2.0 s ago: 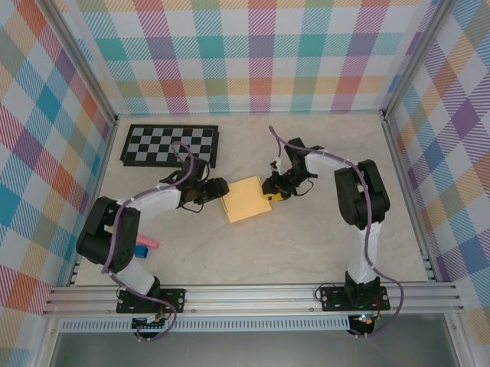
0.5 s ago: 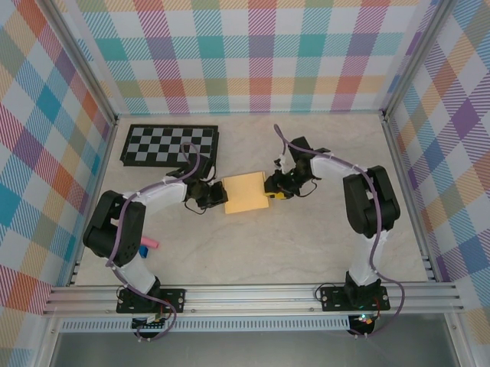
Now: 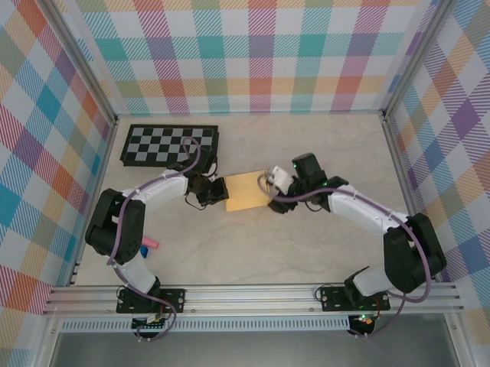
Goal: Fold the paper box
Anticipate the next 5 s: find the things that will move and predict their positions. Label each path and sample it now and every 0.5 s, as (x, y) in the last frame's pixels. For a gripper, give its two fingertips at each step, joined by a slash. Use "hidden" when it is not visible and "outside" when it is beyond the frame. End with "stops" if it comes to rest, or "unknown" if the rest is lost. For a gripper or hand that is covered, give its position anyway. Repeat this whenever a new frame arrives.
yellow paper box: (247, 191) (249, 198) (250, 200) (252, 206) (253, 212) (254, 217) (248, 219) (245, 220) (249, 222) (253, 219) (254, 219)
robot's left gripper: (226, 199)/(226, 199) (227, 205)/(228, 205) (227, 208)/(228, 207) (228, 208)/(230, 207) (215, 200)/(226, 192) (222, 202)/(235, 207) (235, 176)/(247, 190) (218, 181)/(230, 199) (219, 198)/(230, 219) (214, 191)/(230, 195) (217, 218)/(232, 214)
robot's right gripper: (270, 202)/(277, 188) (263, 219)/(260, 199) (261, 218)/(257, 205) (258, 210)/(257, 208) (260, 215)/(259, 213) (265, 228)/(264, 226) (263, 234)/(262, 231) (258, 233)/(257, 230) (262, 235)/(260, 229) (262, 208)/(266, 198) (274, 205)/(285, 211)

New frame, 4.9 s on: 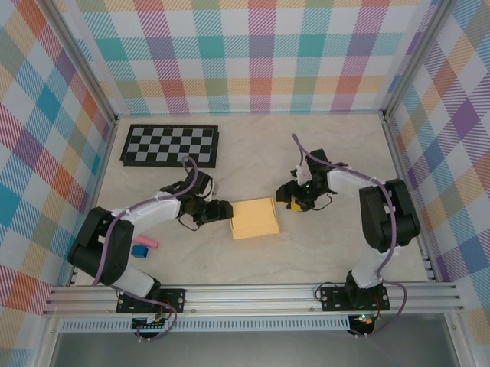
robot's left gripper: (215, 219)/(230, 216) (225, 217)/(235, 215) (227, 215)/(234, 212) (227, 217)/(232, 214) (228, 220)/(232, 217) (230, 217)/(232, 216) (229, 216)/(230, 215) (229, 205)/(233, 203) (228, 219)/(231, 218) (229, 219)/(233, 218) (231, 219)/(235, 219)
robot's right gripper: (276, 202)/(287, 207) (267, 204)/(275, 213) (267, 202)/(274, 211) (275, 200)/(282, 209) (266, 207)/(275, 216) (268, 207)/(277, 217) (274, 200)/(283, 210) (278, 203)/(287, 214) stops

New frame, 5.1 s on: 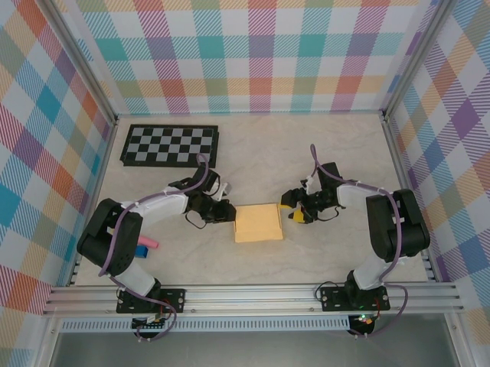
yellow paper box: (258, 223) (258, 224) (259, 225) (256, 227) (257, 228) (256, 228) (257, 226) (257, 217) (257, 207) (260, 201) (265, 199)
robot's left gripper: (232, 220)/(235, 219) (231, 218)/(234, 218) (228, 211)/(238, 209) (232, 221)/(240, 221) (236, 220)/(241, 220) (235, 219)/(239, 218) (235, 219)/(239, 218) (234, 218)/(238, 216) (213, 183)/(228, 187) (235, 187)/(240, 217) (254, 192)/(255, 219)
robot's right gripper: (279, 206)/(289, 216) (280, 207)/(290, 217) (275, 210)/(285, 218) (274, 218)/(279, 222) (275, 213)/(285, 219) (277, 208)/(288, 216) (271, 211)/(280, 220) (267, 214)/(272, 221) (266, 204)/(271, 212) (273, 192)/(277, 203) (274, 189)/(277, 200)

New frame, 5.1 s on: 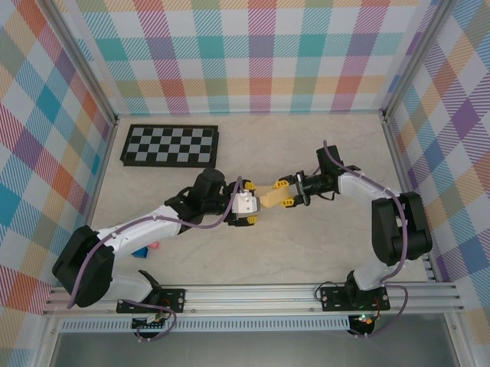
yellow paper box: (266, 198) (268, 199) (268, 199) (269, 200) (253, 211) (238, 221) stops
robot's left gripper: (255, 191)/(257, 216) (257, 190)/(260, 213) (255, 194)/(257, 210) (254, 198)/(255, 210) (242, 201)/(242, 213) (239, 215)/(239, 226) (240, 216)/(240, 227) (243, 212)/(243, 225) stops
robot's right gripper: (274, 189)/(277, 200) (275, 190)/(278, 202) (275, 191)/(278, 202) (275, 191)/(278, 206) (279, 182)/(286, 197) (275, 182)/(279, 194) (270, 191)/(275, 202) (260, 196)/(267, 205) (256, 200)/(262, 208) (257, 204)/(264, 211) (261, 205)/(266, 210)

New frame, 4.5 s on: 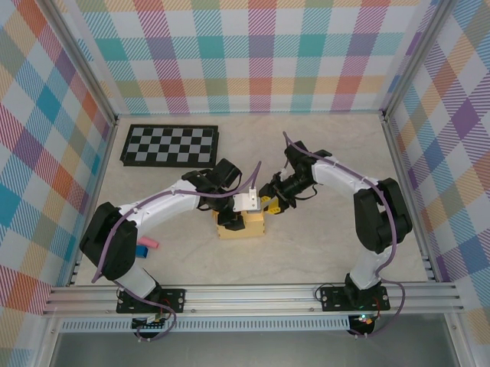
yellow paper box: (240, 219) (241, 219) (242, 219) (242, 220) (243, 220) (244, 222) (249, 219) (250, 210) (251, 205) (253, 201) (256, 200)
robot's left gripper: (244, 213)/(244, 225) (245, 212)/(245, 225) (245, 213)/(245, 225) (246, 213)/(246, 225) (247, 212)/(247, 226) (243, 210)/(245, 227) (247, 212)/(248, 227) (252, 205)/(252, 214) (254, 202)/(255, 209) (258, 200)/(258, 207) (259, 195)/(260, 201)
robot's right gripper: (257, 204)/(264, 211) (260, 205)/(266, 210) (257, 200)/(265, 208) (258, 203)/(265, 210) (261, 208)/(268, 213) (265, 211)/(270, 215) (265, 201)/(276, 210) (273, 193)/(287, 198) (277, 220)/(281, 199) (273, 208)/(275, 184) (269, 208)/(270, 184)

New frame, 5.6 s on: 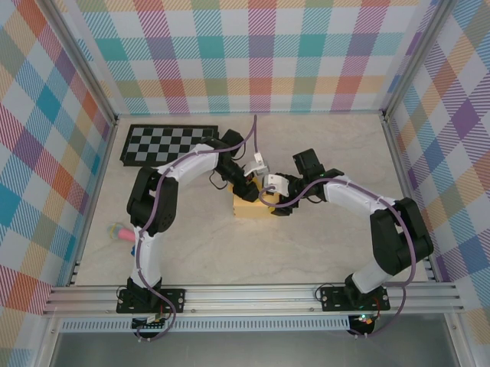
yellow paper box: (256, 200) (256, 196) (256, 196) (257, 195) (259, 193) (260, 191) stops
robot's left gripper: (259, 192)/(261, 199) (243, 163)/(252, 183) (205, 167)/(228, 166) (211, 187)/(222, 183) (223, 190)/(236, 187) (221, 190)/(235, 187) (217, 189)/(231, 185) (214, 179)/(229, 175) (223, 179)/(238, 176) stops
robot's right gripper: (269, 209)/(270, 188) (271, 205)/(272, 187) (272, 204)/(272, 189) (271, 203)/(271, 189) (268, 201)/(268, 188) (267, 199)/(268, 187) (268, 197)/(268, 185) (267, 197)/(267, 185) stops

